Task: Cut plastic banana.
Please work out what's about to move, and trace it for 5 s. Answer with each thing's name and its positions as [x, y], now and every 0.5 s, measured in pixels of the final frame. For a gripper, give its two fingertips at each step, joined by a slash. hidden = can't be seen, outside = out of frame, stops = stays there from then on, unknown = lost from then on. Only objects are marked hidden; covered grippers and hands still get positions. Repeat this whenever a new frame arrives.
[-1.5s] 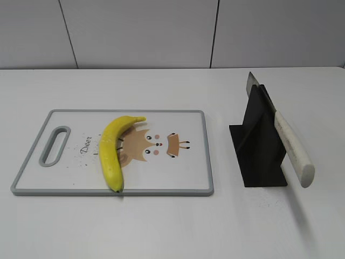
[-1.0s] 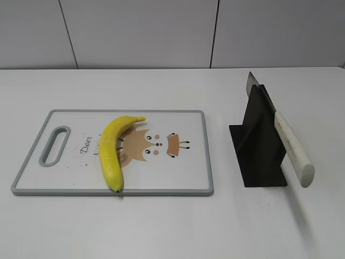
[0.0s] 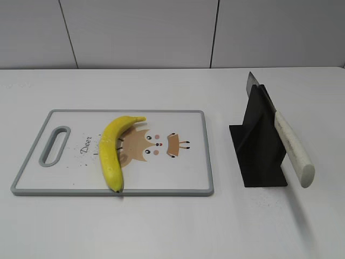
white-handled knife: [279, 122] [279, 122] [279, 122] [279, 122] [279, 122] [279, 121] [283, 119] [283, 98] [245, 61] [181, 54] [150, 87]
right gripper: outside outside outside outside outside [277, 156]/[307, 152] [285, 156]/[301, 154] [287, 126]/[303, 124] [262, 81]/[275, 77] [220, 74]/[226, 68] [190, 98]/[195, 91]

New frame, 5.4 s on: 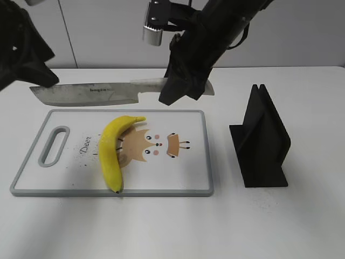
white-handled knife: [123, 92] [126, 98] [128, 103] [132, 108] [134, 117] [137, 129] [138, 133] [138, 134] [138, 132] [138, 129] [140, 120]
left gripper: [54, 84]/[51, 57] [62, 97]/[59, 79] [70, 110]/[68, 101] [74, 118]/[73, 112] [78, 123]/[77, 117] [86, 133]/[84, 127] [89, 136]/[88, 130] [91, 136]/[89, 130] [90, 138]/[89, 132] [90, 139]/[88, 133] [84, 122]/[80, 106]
right gripper: [164, 102]/[169, 96] [165, 106]/[169, 100] [165, 111]/[169, 104] [166, 116]/[170, 109] [169, 128]/[174, 121] [174, 142]/[178, 135] [177, 147]/[180, 140] [178, 148]/[181, 141] [177, 144]/[180, 137] [176, 139]/[179, 132] [177, 129]/[180, 122]

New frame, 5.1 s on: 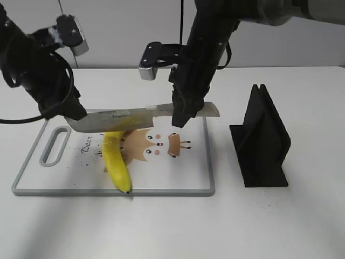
white-handled knife: [141, 117] [154, 88] [171, 30] [203, 26] [262, 63] [289, 84] [301, 96] [295, 95] [281, 107] [277, 117] [278, 120]
left gripper: [82, 117]/[77, 97] [59, 58]/[49, 39] outside outside outside outside outside outside outside outside outside
right gripper: [177, 126]/[181, 119] [182, 100]/[186, 94] [188, 51]/[199, 47] [213, 49]/[228, 46] [267, 87]/[284, 85] [291, 109]/[308, 107] [301, 122]/[318, 121] [294, 120]/[311, 119] [280, 133]/[296, 131] [273, 140]/[290, 138] [260, 143]/[306, 138]

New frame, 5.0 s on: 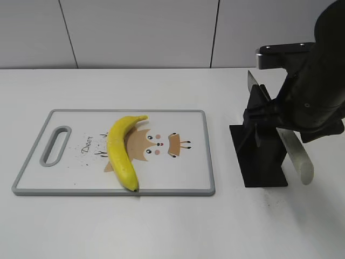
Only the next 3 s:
right gripper: [259, 146]/[305, 141] [299, 142]/[328, 136] [339, 165]/[344, 159] outside outside outside outside

